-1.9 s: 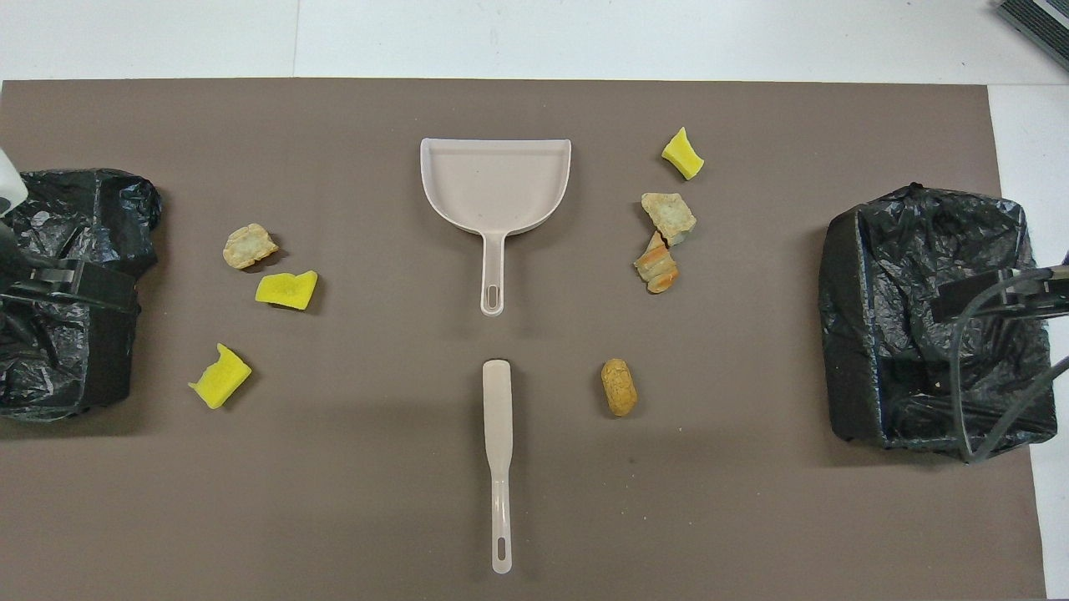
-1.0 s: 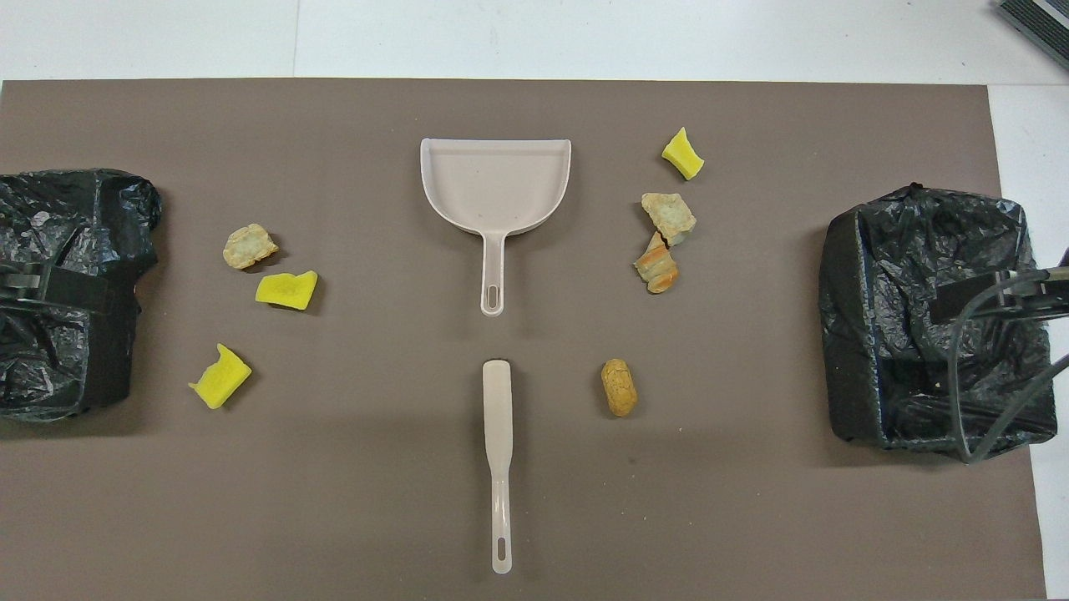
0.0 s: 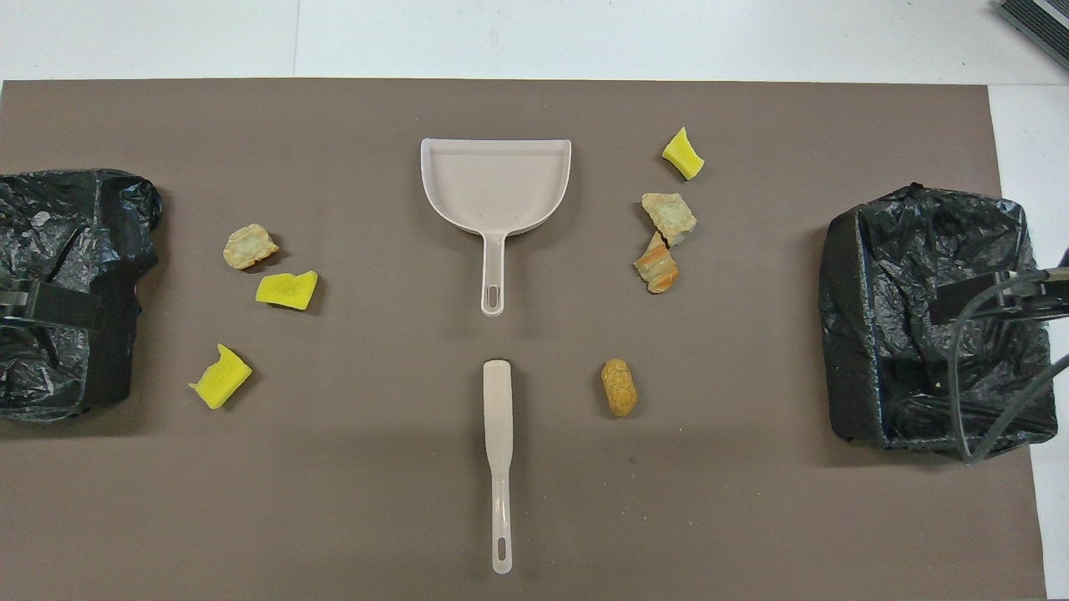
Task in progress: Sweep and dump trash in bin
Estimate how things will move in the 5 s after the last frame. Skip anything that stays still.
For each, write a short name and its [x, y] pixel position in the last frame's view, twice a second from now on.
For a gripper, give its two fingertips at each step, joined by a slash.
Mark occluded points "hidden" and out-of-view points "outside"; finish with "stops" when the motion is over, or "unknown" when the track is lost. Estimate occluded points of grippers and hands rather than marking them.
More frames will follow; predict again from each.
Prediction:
robot's left gripper: [90, 317]/outside [102, 318]/[2, 311] [102, 321]/[2, 314] [101, 323]/[2, 316] [118, 338]/[20, 329] [242, 396]/[161, 378] [371, 473]/[292, 457] [461, 523]/[386, 512] [514, 533]/[444, 526] [523, 513]/[457, 507] [523, 511]/[458, 507]
robot's right gripper: [1035, 308]/[939, 311] [1035, 309]/[939, 311] [1034, 311]/[938, 314] [1025, 321]/[931, 324] [940, 306]/[854, 308] [797, 266]/[723, 258] [675, 269]/[607, 253] [591, 254]/[528, 236] [539, 266]/[478, 259] [518, 276]/[475, 276] [517, 264]/[497, 266]

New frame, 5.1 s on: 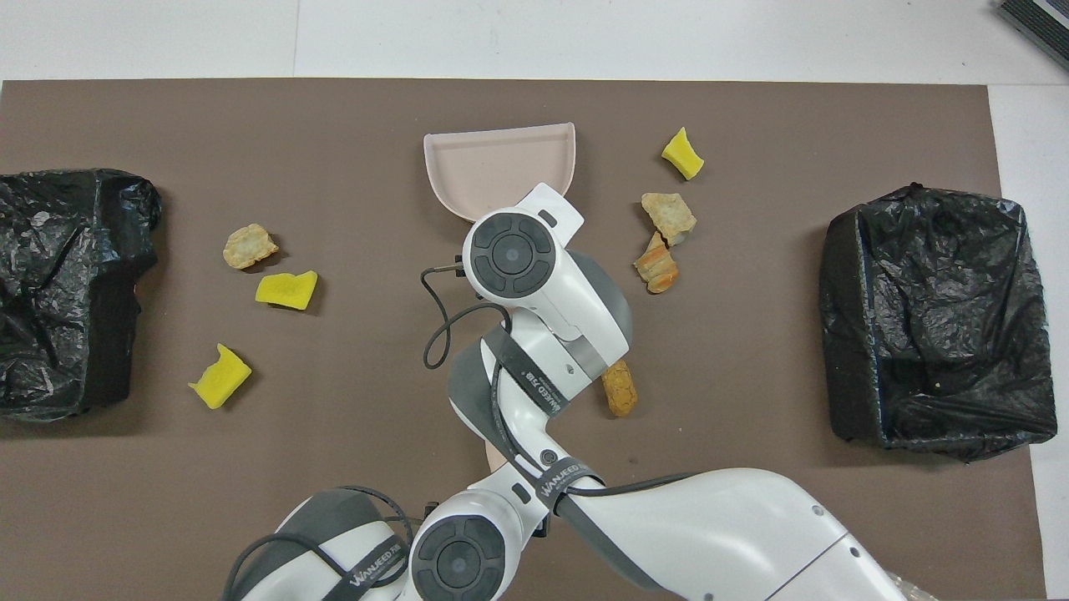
beige dustpan: [503, 182] [508, 179] [555, 229] [574, 280] [540, 311] [529, 336] [516, 337] stops
beige hand brush: [498, 456] [498, 457] [486, 459] [387, 419] [296, 373] [197, 311] [160, 282] [182, 274] [219, 287] [282, 316] [321, 337]
pale bread chunk: [249, 247] [249, 247] [249, 247] [249, 247] [249, 247] [249, 247] [249, 247] [249, 247] [274, 259] [332, 276] [370, 285]
yellow sponge piece: [287, 289] [287, 289] [287, 289] [287, 289] [287, 289] [287, 289] [287, 289] [287, 289] [296, 292] [344, 310] [384, 324]
robot's left gripper: [524, 512]/[459, 508] [515, 511]/[469, 509] [495, 511]/[476, 510] [398, 473]/[378, 474] [308, 433]/[285, 434] [203, 367]/[181, 368] [149, 330]/[128, 329] [163, 312]/[144, 308] [204, 336]/[187, 330] [267, 366]/[250, 362] [329, 385]/[311, 383]
robot's right gripper: [519, 261]/[499, 263] [535, 260]/[514, 263] [625, 284]/[607, 297] [667, 304]/[655, 323] [635, 324]/[627, 345] [626, 332]/[624, 354] [610, 328]/[608, 349] stops

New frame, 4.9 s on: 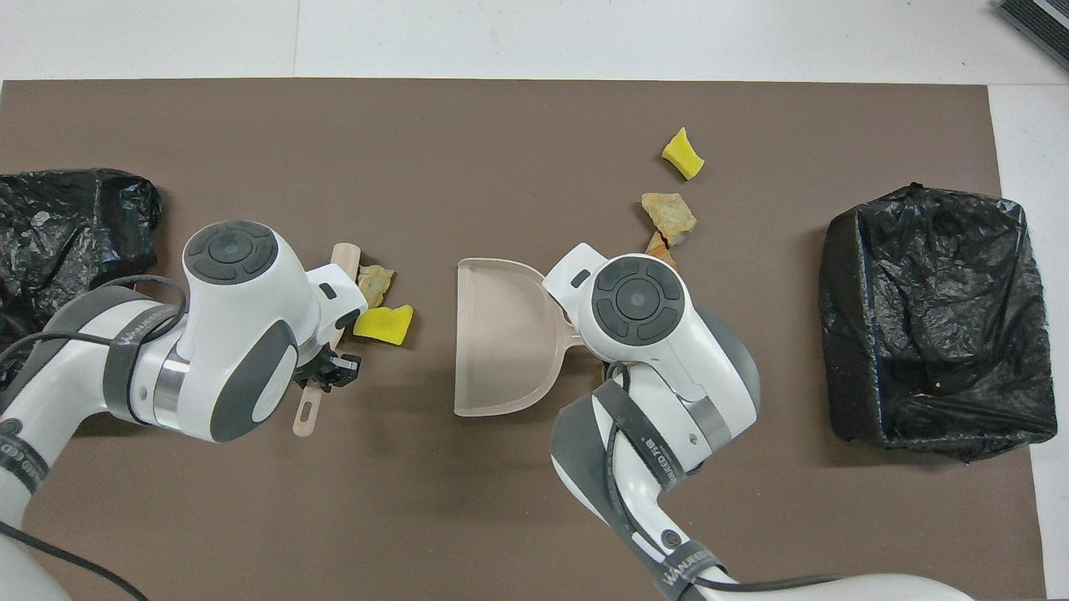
beige dustpan: [515, 337] [515, 337] [515, 337] [515, 337] [515, 337] [515, 337] [515, 337] [515, 337] [515, 337] [518, 335] [532, 319]
beige hand brush: [327, 334] [286, 354] [191, 383] [160, 424] [203, 402] [258, 349] [319, 344] [399, 365] [460, 393] [460, 404] [442, 430]
pale bread chunk: [372, 285] [354, 282] [359, 284] [359, 284] [359, 284] [359, 284] [383, 287] [443, 305] [504, 328] [518, 333] [528, 317]
yellow sponge piece: [384, 324] [384, 324] [384, 324] [384, 324] [384, 324] [384, 324] [402, 326] [464, 337] [530, 353] [544, 357] [555, 345]
yellow sponge piece with green backing: hidden hidden [220, 377] [220, 377] [244, 369] [280, 319] [347, 310] [434, 327] [501, 357] [511, 365] [513, 352]
robot's left gripper: [326, 383]/[308, 381] [299, 403]/[279, 406] [206, 429]/[185, 436] [175, 468]/[154, 477] [222, 450]/[202, 456] [278, 396]/[259, 400] [318, 385]/[301, 384] [396, 413]/[379, 409] [468, 449]/[451, 444] [467, 449]/[449, 447] [451, 481]/[431, 481]
robot's right gripper: [610, 322]/[610, 343] [610, 322]/[610, 343] [610, 322]/[610, 343] [610, 322]/[610, 343] [610, 322]/[610, 343] [610, 322]/[610, 343] [610, 322]/[610, 343] [610, 322]/[610, 343] [610, 323]/[610, 344] [610, 322]/[610, 344] [628, 309]/[628, 330]

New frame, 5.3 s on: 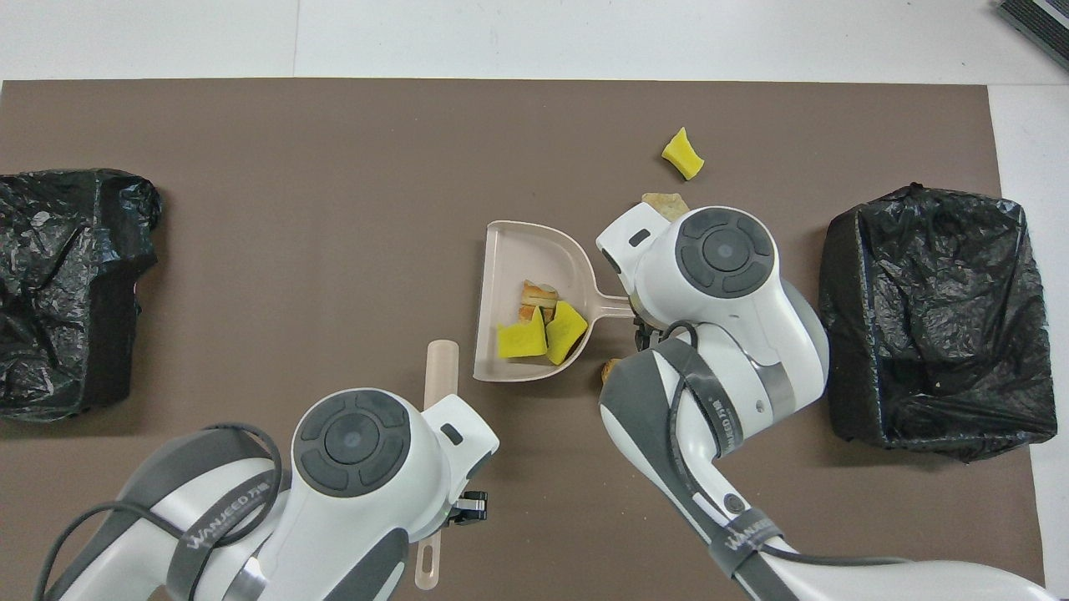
beige dustpan: [543, 302] [602, 276] [680, 266] [785, 277] [926, 299] [1020, 313] [1058, 295] [1061, 277] stops
beige hand brush: [436, 456] [443, 517] [466, 541] [476, 543] stops
pale bread chunk: [538, 302] [593, 277] [665, 267] [765, 278] [901, 296] [994, 307] [1027, 290] [1013, 273] [940, 267] [905, 265] [905, 265]
yellow sponge piece: [565, 331] [625, 306] [704, 298] [811, 309] [954, 329] [1041, 344] [1067, 329] [1057, 314] [1035, 307] [1026, 303] [1014, 303]
yellow sponge piece with green backing: [523, 337] [579, 312] [656, 304] [763, 317] [906, 338] [992, 350] [1017, 332] [1005, 310] [943, 304] [913, 331] [914, 351]
robot's left gripper: [443, 516]/[422, 516] [452, 584]/[432, 586] outside outside outside [512, 599]/outside [505, 509]/[434, 528] [410, 406]/[328, 417] [267, 322]/[177, 317] [216, 313]/[121, 306] [170, 286]/[74, 285]
robot's right gripper: [645, 296]/[644, 317] [701, 270]/[700, 292] [797, 253]/[797, 277] [898, 256]/[901, 280] [1061, 275]/[1065, 300] outside outside outside outside outside outside

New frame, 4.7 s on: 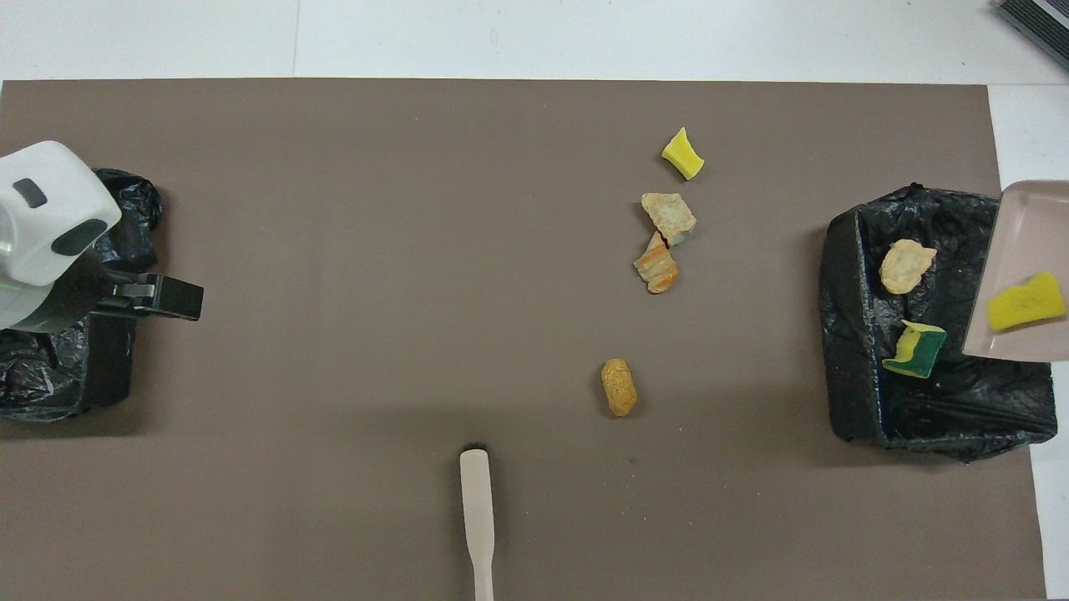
beige dustpan: [1059, 274] [1054, 274] [1057, 287] [1062, 249] [1051, 261] [1028, 271] [964, 260] [895, 229] [801, 204] [670, 207] [553, 228]
yellow sponge piece: [1026, 302] [1006, 304] [1014, 319] [1001, 285] [984, 288] [970, 292] hidden hidden [970, 292] hidden [970, 292]
robot's left gripper: [191, 308]/[97, 304] [165, 278]/[70, 277] [163, 277]/[68, 271] [163, 277]/[68, 271] [163, 278]/[67, 271] [154, 278]/[59, 273] [154, 279]/[59, 273] [149, 279]/[53, 274] stops
robot's right gripper: outside outside outside outside outside outside outside [1043, 298]/[1021, 314] [873, 287]/[847, 296] [702, 295]/[677, 298] [563, 321]/[540, 322]

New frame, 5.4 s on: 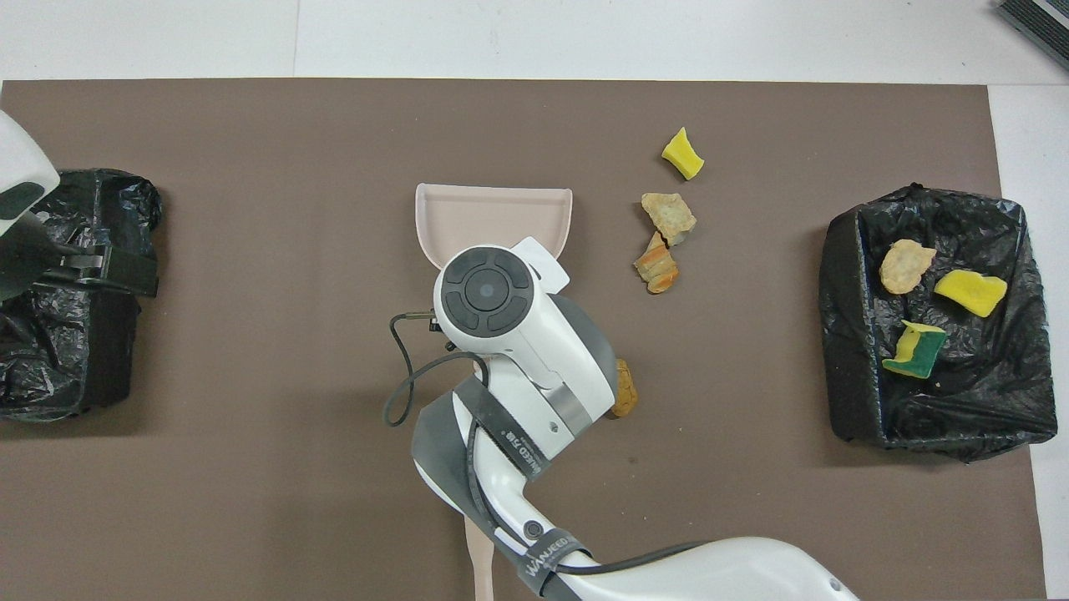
beige hand brush: [481, 543] [481, 543] [481, 543] [481, 543] [481, 543] [481, 543] [481, 543] [485, 543] [503, 543] [549, 522] [601, 492]
robot's left gripper: [146, 285]/[51, 281] [146, 287]/[51, 282] [149, 298]/[54, 293] [141, 302]/[42, 296] [239, 306]/[150, 294] [404, 312]/[331, 300] [487, 317]/[421, 311] [504, 331]/[442, 334] [516, 336]/[457, 341] [507, 330]/[462, 334] [482, 322]/[461, 322]
robot's right gripper: [497, 328]/[476, 327] [495, 317]/[440, 311] [524, 355]/[455, 350] [534, 474]/[464, 479] [537, 549]/[467, 559] [531, 584]/[471, 590] [517, 584]/[465, 589] [499, 584]/[481, 586] [503, 585]/[486, 586] [554, 581]/[534, 580] [623, 529]/[603, 529]

